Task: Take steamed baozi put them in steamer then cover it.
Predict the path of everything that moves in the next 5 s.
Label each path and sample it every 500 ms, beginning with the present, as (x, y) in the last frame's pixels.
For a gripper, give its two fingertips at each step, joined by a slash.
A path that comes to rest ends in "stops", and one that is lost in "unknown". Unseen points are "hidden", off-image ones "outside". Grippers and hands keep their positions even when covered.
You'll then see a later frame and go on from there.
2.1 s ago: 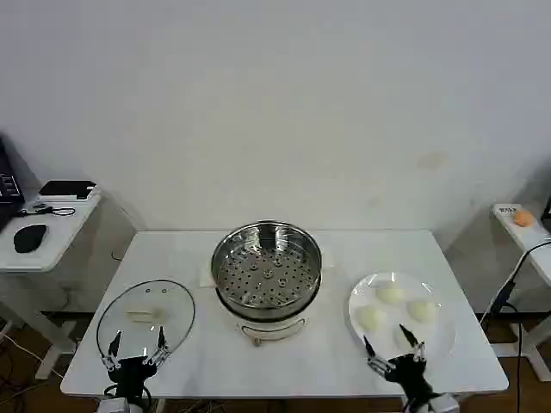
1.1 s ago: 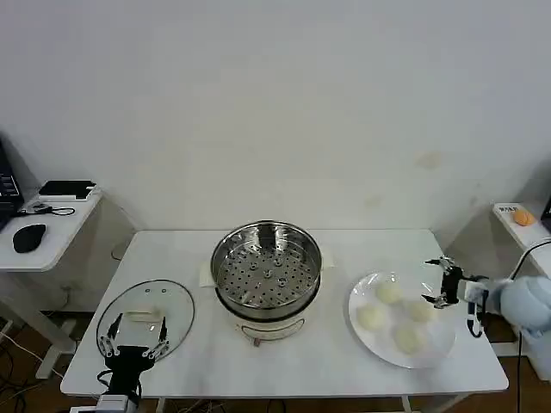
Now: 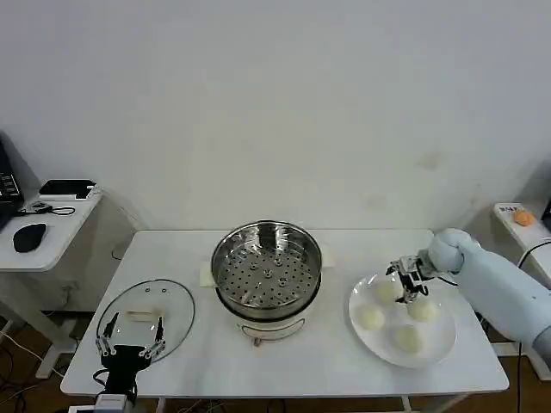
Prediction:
white baozi: (389, 293) (387, 291) (383, 275) (363, 233) (322, 209) (285, 231) (263, 245) stops
robot's left gripper: (124, 310)/(161, 314) (123, 310)/(161, 313) (123, 310)/(161, 313) (121, 306)/(158, 310) (112, 306)/(151, 309) (106, 309)/(145, 311) (103, 310)/(142, 312) (102, 309)/(141, 311) (105, 307)/(144, 310) (113, 296)/(151, 300) (118, 297)/(156, 302)
robot's right gripper: (392, 304)/(384, 280) (390, 302)/(384, 286) (390, 290)/(383, 274) (367, 235)/(361, 218) (297, 213)/(288, 196) (272, 244)/(257, 231) (272, 254)/(256, 245) (273, 253)/(250, 242) (277, 241)/(253, 226) (347, 245)/(329, 221) (390, 307)/(378, 278)

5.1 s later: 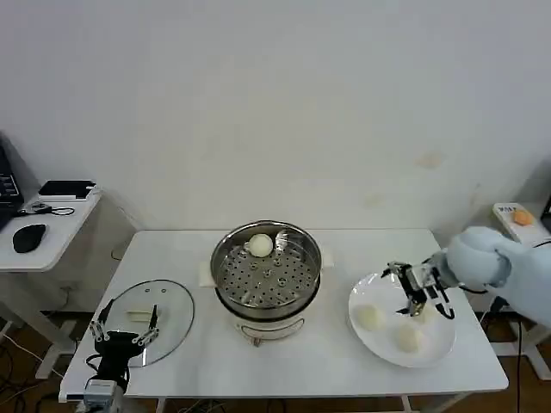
white baozi: (370, 318) (370, 318) (370, 318) (370, 316) (371, 298) (354, 253) (287, 234) (250, 245) (242, 262) (240, 269) (240, 269)
robot's left gripper: (118, 297)/(156, 302) (113, 300)/(151, 305) (111, 300)/(149, 304) (108, 301)/(146, 305) (110, 300)/(148, 304) (114, 295)/(152, 300) (105, 292)/(143, 296) (99, 292)/(138, 295) (98, 293)/(137, 296) (98, 293)/(137, 296) (106, 296)/(144, 299)
robot's right gripper: (392, 315)/(380, 286) (388, 330)/(379, 302) (379, 331)/(372, 303) (370, 329)/(364, 309) (378, 316)/(372, 295) (358, 258)/(354, 235) (277, 242)/(273, 219) (245, 266)/(244, 244) (239, 280)/(239, 259) (242, 280)/(241, 253) (296, 256)/(291, 228)

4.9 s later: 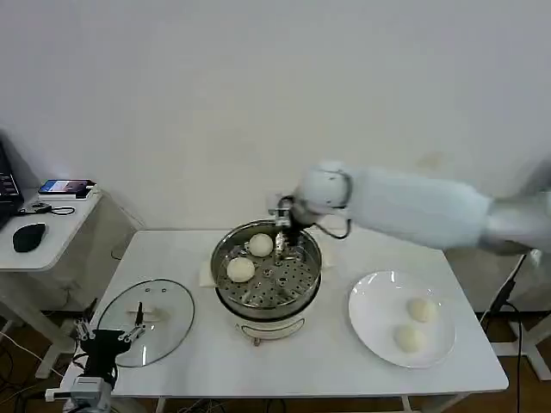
white baozi: (409, 338) (409, 338) (409, 338) (409, 338) (409, 338) (409, 338) (411, 333) (407, 281) (362, 231) (290, 240) (265, 281)
robot's left gripper: (103, 296)/(142, 299) (116, 298)/(153, 303) (121, 304)/(157, 309) (115, 308)/(152, 312) (112, 309)/(149, 313) (112, 310)/(149, 314) (110, 308)/(147, 312) (111, 301)/(148, 306) (106, 300)/(144, 304) (94, 301)/(134, 304) (85, 304)/(126, 306)
robot's right gripper: (279, 260)/(275, 231) (369, 272)/(361, 243) (422, 324)/(409, 294) (423, 350)/(409, 320) (415, 355)/(403, 325) (410, 352)/(401, 328) (411, 348)/(403, 326) (407, 293)/(401, 272) (359, 246)/(352, 224) (294, 255)/(282, 235) (272, 296)/(255, 279)

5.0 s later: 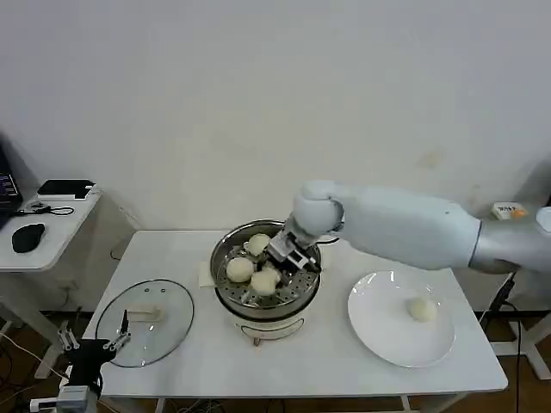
white baozi: (265, 281) (268, 289) (269, 294) stops
white baozi: (421, 309) (421, 309) (421, 309) (421, 309) (421, 309) (421, 309) (421, 309) (421, 309) (422, 308) (411, 285) (393, 247)
robot's left gripper: (85, 304)/(126, 306) (86, 305)/(126, 307) (87, 301)/(127, 303) (96, 295)/(135, 299) (112, 291)/(149, 297) (109, 293)/(147, 299) (105, 295)/(142, 300) (104, 295)/(142, 300) (104, 296)/(142, 301) (104, 292)/(142, 297) (106, 289)/(143, 294)
robot's right gripper: (272, 296)/(255, 279) (281, 309)/(256, 290) (277, 295)/(253, 275) (314, 252)/(298, 225) (404, 278)/(395, 249) (445, 318)/(436, 290) (435, 323)/(429, 295) (423, 325)/(418, 299) (422, 322)/(418, 302) (424, 312)/(420, 291) (390, 261)/(388, 240)

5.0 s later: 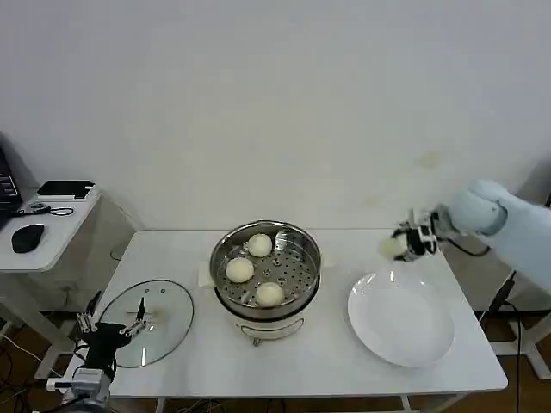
white baozi: (393, 247) (327, 226) (285, 240) (287, 254) (289, 259) stops
robot's left gripper: (106, 289)/(143, 294) (105, 287)/(143, 291) (102, 286)/(140, 290) (102, 287)/(140, 291) (102, 286)/(140, 291) (99, 287)/(138, 291) (96, 289)/(134, 293) (101, 291)/(139, 294) (97, 285)/(131, 297) (123, 301)/(139, 320) (135, 299)/(143, 319)
robot's right gripper: (390, 261)/(388, 240) (321, 238)/(320, 216) (281, 253)/(282, 231) (285, 268)/(287, 247) (287, 274)/(289, 248) (281, 263)/(284, 236) (270, 238)/(278, 209) (279, 206)/(302, 181) (364, 223)/(397, 212) (416, 261)/(452, 257) (434, 279)/(472, 277)

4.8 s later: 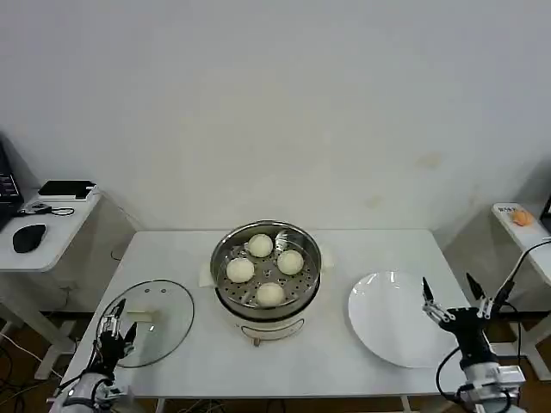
glass lid with cream handle: (146, 323) (146, 323) (146, 323) (142, 321) (136, 312) (132, 290) (158, 268) (197, 255) (236, 252) (250, 255) (258, 259)
robot's left gripper: (131, 302)/(141, 322) (139, 292)/(145, 312) (142, 296)/(142, 296) (143, 297)/(143, 297) (136, 291)/(136, 291) (122, 262)/(122, 262) (151, 238)/(151, 238) (194, 229)/(194, 229) (235, 222)/(235, 222) (263, 227)/(263, 227) (268, 234)/(268, 234)
robot's right gripper: (429, 274)/(466, 270) (437, 286)/(475, 284) (438, 290)/(477, 288) (435, 290)/(474, 288) (429, 290)/(467, 287) (417, 291)/(453, 287) (408, 297)/(444, 293) (394, 301)/(429, 297) (380, 304)/(415, 298) (373, 306)/(407, 300) (371, 307)/(404, 301)

